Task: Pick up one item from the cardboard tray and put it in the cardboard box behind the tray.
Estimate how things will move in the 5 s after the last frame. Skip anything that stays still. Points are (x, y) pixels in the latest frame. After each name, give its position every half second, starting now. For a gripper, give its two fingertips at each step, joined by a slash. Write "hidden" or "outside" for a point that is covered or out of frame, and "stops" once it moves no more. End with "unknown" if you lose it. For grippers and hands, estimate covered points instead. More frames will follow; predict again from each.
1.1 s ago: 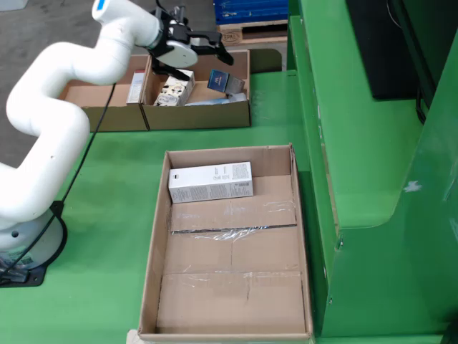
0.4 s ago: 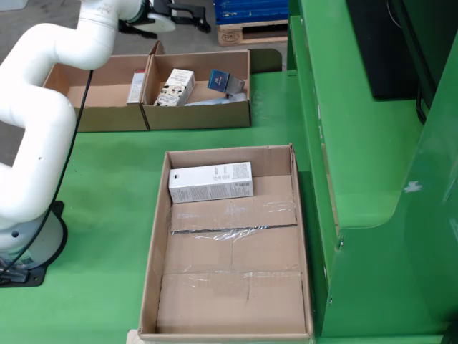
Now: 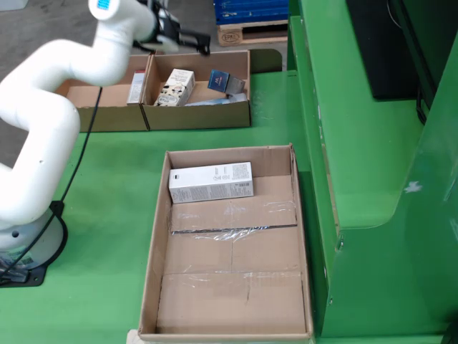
robot's right gripper: (156, 45)/(203, 49) (149, 59)/(197, 65) (150, 63)/(197, 68) (150, 58)/(198, 63) (149, 54)/(198, 58) (155, 52)/(205, 55) (157, 51)/(210, 56) (166, 63)/(216, 79) (177, 101)/(211, 138) (175, 122)/(191, 171) (175, 122)/(191, 171)

